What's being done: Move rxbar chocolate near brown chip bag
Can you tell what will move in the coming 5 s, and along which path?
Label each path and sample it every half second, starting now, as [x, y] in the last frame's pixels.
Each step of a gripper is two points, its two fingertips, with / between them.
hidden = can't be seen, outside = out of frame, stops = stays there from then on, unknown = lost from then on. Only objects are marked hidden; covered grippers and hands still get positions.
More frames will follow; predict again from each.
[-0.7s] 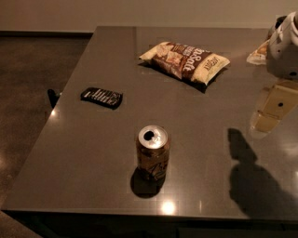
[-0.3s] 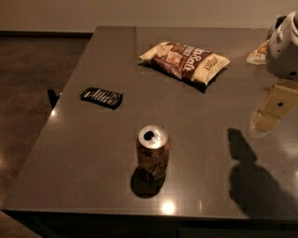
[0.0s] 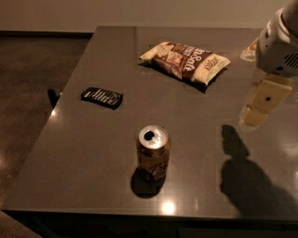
black chocolate rxbar: [102, 97] [102, 97] [102, 97] [102, 97] [102, 97] [102, 97] [102, 97] [102, 97] [102, 97] [106, 96] [115, 94]
robot gripper: [245, 129]/[242, 57] [205, 117]/[210, 51] [160, 109]/[171, 49] [126, 112]/[139, 55] [104, 116]/[118, 61] [94, 118]/[107, 68] [93, 119]/[106, 75] [100, 112]/[108, 84] [107, 105]/[110, 92] [110, 104]/[113, 92] [119, 100]/[122, 89]

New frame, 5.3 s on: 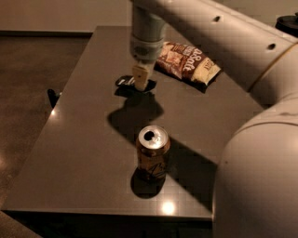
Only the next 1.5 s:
black chocolate rxbar: [136, 83] [166, 77] [188, 76] [188, 87]
robot gripper: [140, 89]/[143, 79] [170, 84]/[173, 73] [191, 83]/[194, 72] [186, 86]/[194, 70]

